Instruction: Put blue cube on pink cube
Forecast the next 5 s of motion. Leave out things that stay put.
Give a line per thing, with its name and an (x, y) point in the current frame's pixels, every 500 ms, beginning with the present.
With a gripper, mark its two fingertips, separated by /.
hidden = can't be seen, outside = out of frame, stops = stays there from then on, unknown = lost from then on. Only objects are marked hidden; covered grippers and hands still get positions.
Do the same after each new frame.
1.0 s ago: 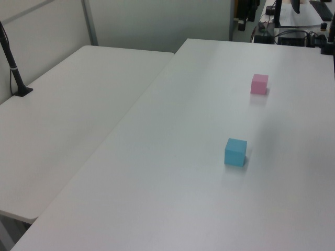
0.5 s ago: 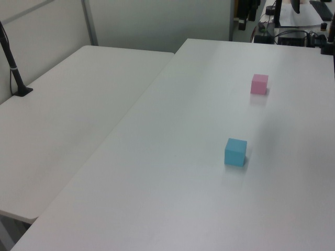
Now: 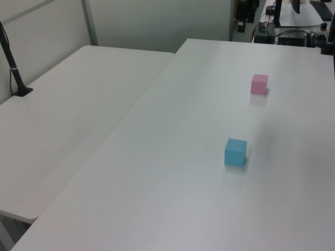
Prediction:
blue cube: (236, 152) (236, 152) (236, 152) (236, 152) (236, 152) (236, 152) (236, 152) (238, 139) (247, 82) (250, 55) (261, 32)
gripper: (250, 24)/(241, 33) (249, 40)/(241, 50) (262, 60)/(256, 73) (250, 103)/(244, 117) (243, 136)/(237, 152) (240, 138)/(234, 154) (236, 146)/(232, 159) (236, 142)/(232, 153) (248, 78)/(244, 87) (249, 54)/(245, 62) (264, 29)/(262, 35)

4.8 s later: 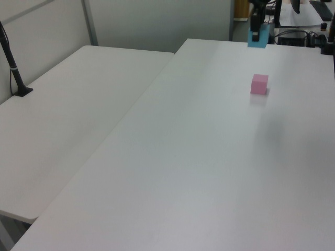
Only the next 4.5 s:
blue cube: (259, 36) (265, 25) (264, 30) (262, 53) (261, 66) (261, 70) stops
gripper: (258, 36)/(255, 42) (265, 24)/(263, 30) (264, 28)/(261, 34) (263, 52)/(260, 58) (262, 65)/(260, 71) (262, 68)/(260, 74) (262, 66)/(260, 76) (266, 49)/(262, 58) (250, 34)/(244, 43) (247, 32)/(240, 42)

